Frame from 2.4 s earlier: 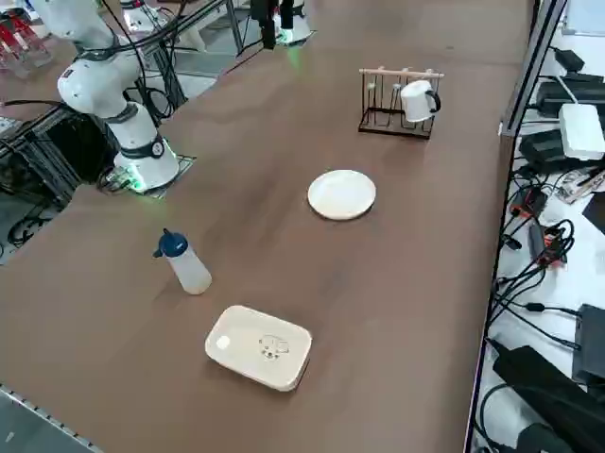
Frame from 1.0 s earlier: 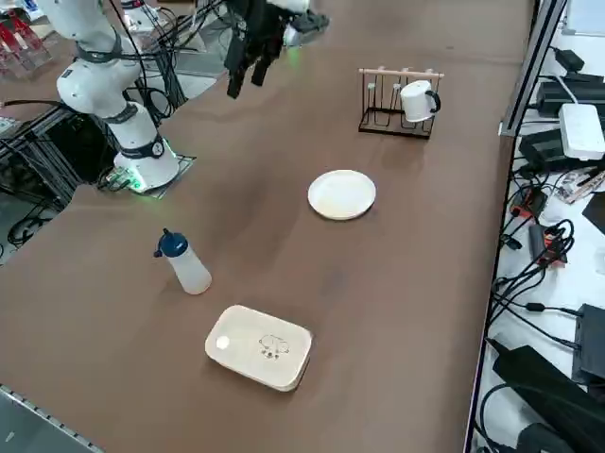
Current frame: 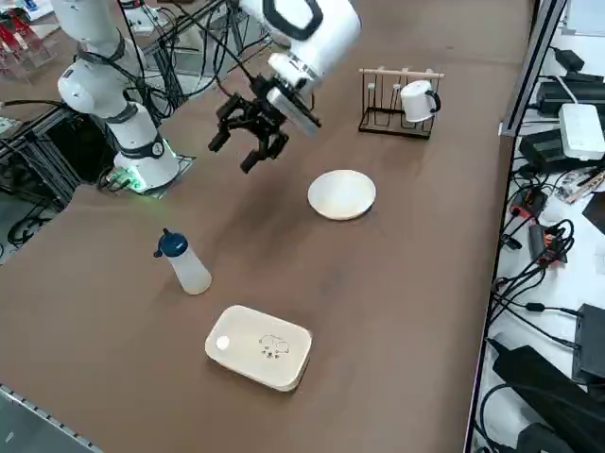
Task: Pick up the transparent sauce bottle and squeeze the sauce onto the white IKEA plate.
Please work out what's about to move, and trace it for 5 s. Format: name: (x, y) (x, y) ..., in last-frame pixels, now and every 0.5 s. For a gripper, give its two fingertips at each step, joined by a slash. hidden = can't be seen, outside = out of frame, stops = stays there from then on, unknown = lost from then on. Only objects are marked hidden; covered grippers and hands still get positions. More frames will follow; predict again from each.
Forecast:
translucent sauce bottle with blue cap: (185, 263) (185, 263) (185, 263) (185, 263) (183, 263) (194, 257) (216, 247) (239, 236) (285, 192) (332, 148) (340, 142)
gripper: (211, 150)/(243, 172) (211, 174)/(238, 203) (205, 202)/(228, 232) (182, 233)/(200, 261) (175, 243)/(190, 269) (163, 257)/(177, 281) (171, 263)/(181, 277) (221, 239)/(230, 250) (278, 191)/(291, 201) (314, 160)/(326, 167) (330, 151)/(341, 156)

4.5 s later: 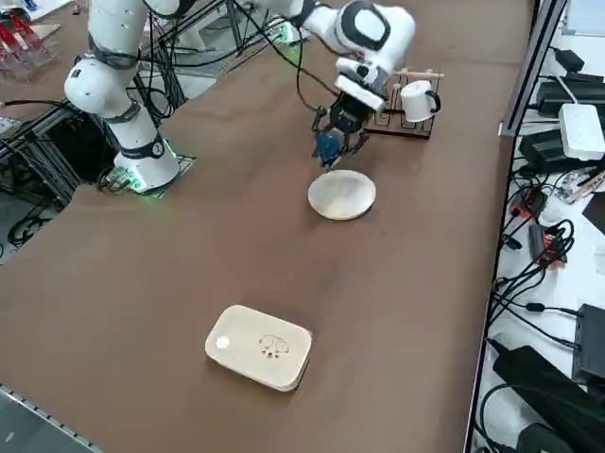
translucent sauce bottle with blue cap: (332, 148) (340, 142) (344, 138) (337, 142) (332, 149) (328, 157) (324, 165) (314, 160) (310, 153) (317, 153) (328, 155)
gripper: (314, 160)/(326, 167) (330, 151)/(341, 156) (330, 147)/(340, 150) (326, 151)/(336, 153) (325, 158)/(335, 159) (325, 165)/(334, 165) (314, 174)/(324, 174) (302, 169)/(311, 170) (298, 161)/(307, 163) (303, 155)/(312, 156) (316, 162)/(325, 163)

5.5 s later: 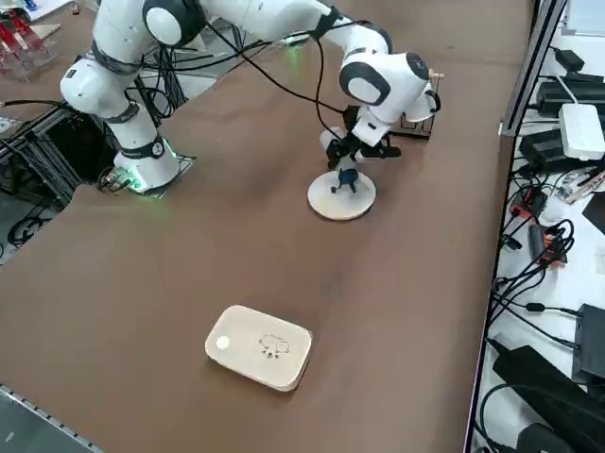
translucent sauce bottle with blue cap: (339, 157) (354, 152) (353, 153) (335, 159) (318, 166) (272, 192) (217, 224) (187, 248) (183, 263) stops
gripper: (331, 169)/(341, 168) (346, 162)/(357, 164) (351, 162)/(362, 167) (348, 169)/(359, 175) (308, 173)/(319, 182) (248, 195)/(258, 206) (186, 222)/(195, 233) (164, 256)/(171, 267) (161, 268)/(168, 278) (168, 261)/(183, 281) (170, 257)/(189, 281)

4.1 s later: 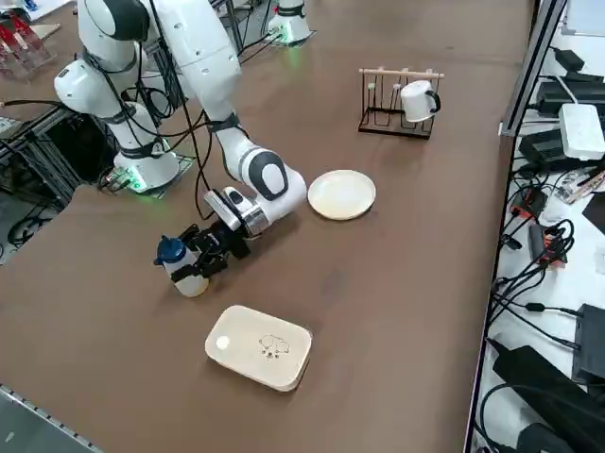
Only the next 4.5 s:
gripper: (163, 269)/(170, 279) (170, 258)/(188, 281) (171, 256)/(189, 281) (180, 243)/(198, 267) (197, 222)/(215, 248) (245, 184)/(267, 211) (271, 159)/(299, 183) (293, 140)/(327, 149) (293, 108)/(325, 97) (281, 60)/(305, 41)

